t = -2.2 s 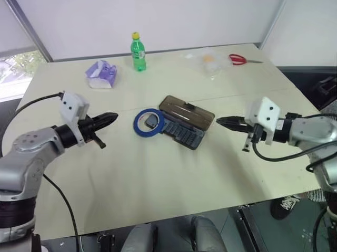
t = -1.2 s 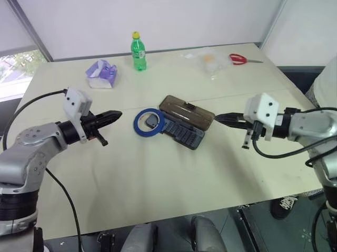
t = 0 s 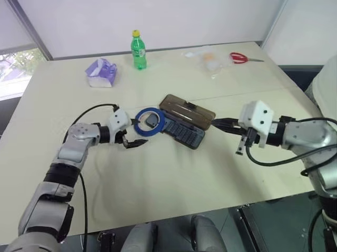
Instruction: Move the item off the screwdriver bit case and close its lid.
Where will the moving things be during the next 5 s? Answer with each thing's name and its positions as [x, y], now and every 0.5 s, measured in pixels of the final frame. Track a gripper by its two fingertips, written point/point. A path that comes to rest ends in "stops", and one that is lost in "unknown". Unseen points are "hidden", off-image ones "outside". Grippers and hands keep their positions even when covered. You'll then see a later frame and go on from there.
blue tape roll: [149, 122] [126, 119] [97, 114] [68, 110] [37, 137] [23, 150] stops
left gripper: [141, 121]/[148, 140] [123, 120]/[129, 133] [100, 117]/[104, 124] [76, 114]/[79, 115] [46, 138]/[49, 140] [30, 136]/[48, 138] [59, 112]/[90, 116] [121, 109]/[131, 112] [137, 110]/[143, 113] [153, 112]/[154, 114] [151, 113]/[152, 114]
right gripper: [211, 123]/[212, 121] [210, 123]/[210, 121] [207, 122]/[208, 120] [205, 121]/[205, 119] [204, 121]/[204, 119] [202, 122]/[203, 120] [203, 121]/[203, 119] [204, 119]/[205, 116] [201, 115]/[203, 106] [198, 110]/[202, 95] [202, 120]/[198, 104]

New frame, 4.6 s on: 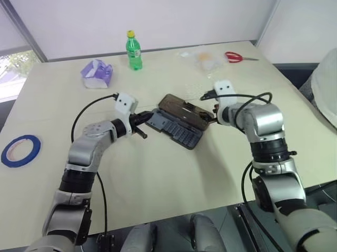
screwdriver bit case with brown lid: [180, 122] [178, 122] [176, 123] [175, 124] [174, 129] [171, 137] [167, 148] [165, 155] [162, 162] [160, 168] [160, 168]
left gripper: [153, 112]/[154, 114] [151, 113]/[151, 114] [145, 111]/[146, 112] [140, 109]/[141, 110] [139, 108]/[139, 109] [138, 107]/[138, 108] [137, 106]/[138, 108] [137, 105]/[138, 107] [137, 105]/[138, 106] [137, 104]/[138, 106] [140, 138]/[141, 140]
right gripper: [200, 115]/[200, 99] [203, 121]/[198, 106] [200, 121]/[198, 111] [197, 122]/[199, 117] [197, 123]/[198, 121] [194, 126]/[196, 124] [190, 131]/[191, 129] [187, 137]/[188, 135] [184, 143]/[185, 142] [182, 149]/[183, 146] [180, 144]/[185, 139]

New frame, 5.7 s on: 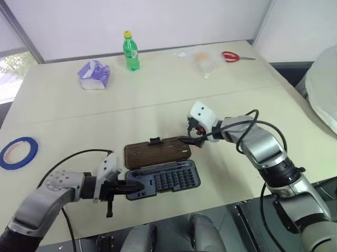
screwdriver bit case with brown lid: [161, 168] [161, 168] [161, 168] [161, 167] [160, 161] [160, 152] [161, 147] [162, 148] [163, 149] [165, 158] [165, 160]
left gripper: [144, 185]/[144, 187] [148, 185]/[148, 187] [147, 183]/[147, 185] [145, 178]/[145, 181] [142, 166]/[142, 168] [133, 137]/[134, 138] [126, 114]/[126, 115] [136, 125]/[137, 127] [141, 128]/[142, 130] [146, 146]/[146, 148] [149, 165]/[148, 167]
right gripper: [177, 139]/[188, 130] [171, 139]/[173, 118] [167, 144]/[171, 124] [160, 145]/[165, 135] [166, 141]/[167, 136] [169, 130]/[170, 124] [169, 123]/[170, 117] [168, 124]/[170, 114] [190, 127]/[193, 99] [211, 139]/[217, 112] [212, 137]/[220, 111]

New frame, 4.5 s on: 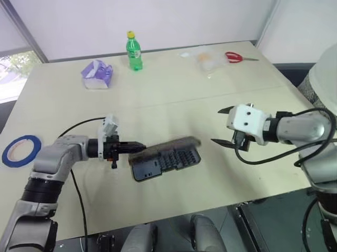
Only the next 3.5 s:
left gripper: [146, 146]/[146, 148] [149, 165]/[148, 167] [152, 152]/[152, 154] [157, 139]/[157, 140] [164, 141]/[164, 143] [170, 143]/[170, 145] stops
right gripper: [211, 139]/[217, 112] [212, 137]/[220, 111] [194, 153]/[202, 127] [184, 167]/[186, 163] [173, 170]/[174, 167] [163, 172]/[163, 170] stops

